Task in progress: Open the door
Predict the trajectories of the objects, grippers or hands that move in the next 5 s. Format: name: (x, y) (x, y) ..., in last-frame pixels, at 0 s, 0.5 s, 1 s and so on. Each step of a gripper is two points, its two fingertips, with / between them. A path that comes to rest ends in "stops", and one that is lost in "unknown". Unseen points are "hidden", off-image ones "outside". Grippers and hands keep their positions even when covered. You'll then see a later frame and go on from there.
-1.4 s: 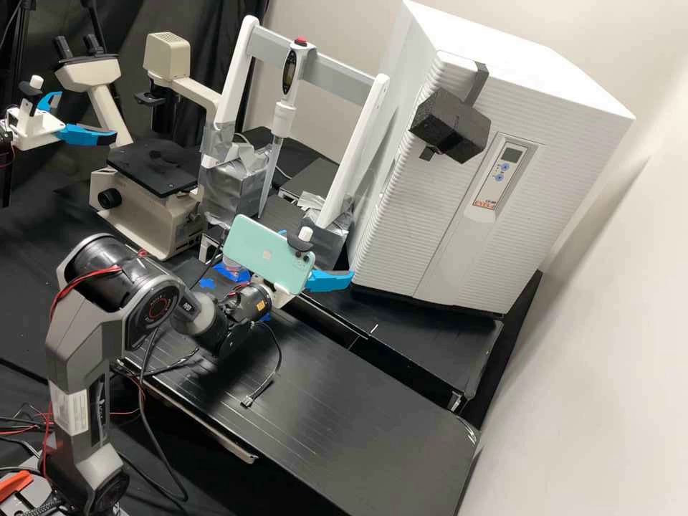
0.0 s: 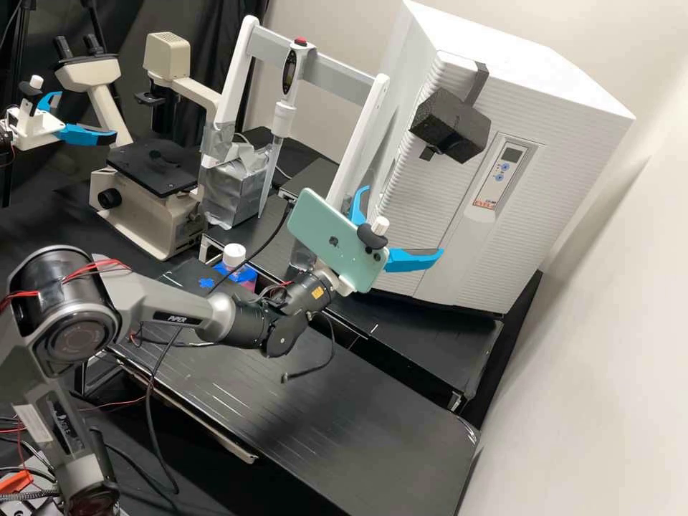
white incubator door: (482, 189) (482, 189) (482, 189) (482, 189) (482, 189) (482, 189) (482, 189) (488, 198) (496, 208) (504, 218) (513, 228)
right gripper: (443, 250)/(370, 187) (444, 234)/(372, 175) (446, 226)/(379, 172) (443, 219)/(385, 173) (435, 209)/(390, 174) (425, 203)/(393, 179) (418, 197)/(396, 182) (424, 214)/(407, 200) (434, 237)/(420, 221) (444, 260)/(433, 243) (407, 248)/(384, 226)

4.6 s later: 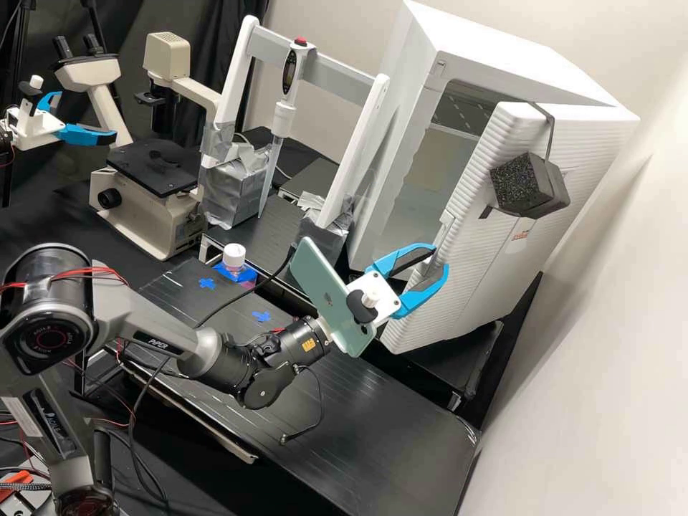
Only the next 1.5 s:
white incubator door: (505, 220) (515, 229) (524, 238) (533, 247)
right gripper: (446, 264)/(435, 247) (397, 244)/(371, 220) (349, 223)/(307, 193) (300, 202)/(243, 167)

